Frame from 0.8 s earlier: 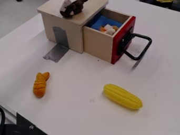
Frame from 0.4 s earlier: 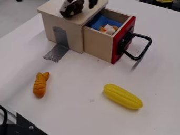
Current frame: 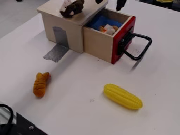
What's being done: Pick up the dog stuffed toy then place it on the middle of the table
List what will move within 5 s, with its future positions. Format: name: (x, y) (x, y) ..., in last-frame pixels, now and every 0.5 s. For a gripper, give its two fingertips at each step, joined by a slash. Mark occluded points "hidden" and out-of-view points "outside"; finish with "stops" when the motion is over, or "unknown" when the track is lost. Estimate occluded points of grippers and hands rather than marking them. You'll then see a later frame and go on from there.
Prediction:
black robot gripper: (98, 4)/(118, 11) (98, 19)/(118, 26) (93, 28)/(112, 34) (94, 32)/(107, 36) (96, 31)/(101, 33) (94, 11)/(98, 12) (89, 13)/(96, 15) (88, 22)/(103, 27) (89, 28)/(108, 36) (90, 32)/(109, 39) (95, 36)/(110, 41)

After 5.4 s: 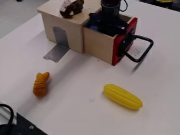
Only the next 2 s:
white and tan stuffed dog: (108, 34) (103, 31) (88, 39) (77, 50) (76, 76)
black robot gripper: (101, 39)/(108, 41) (98, 34)/(103, 36) (82, 42)/(87, 44) (69, 53)/(75, 55) (69, 78)/(76, 81)

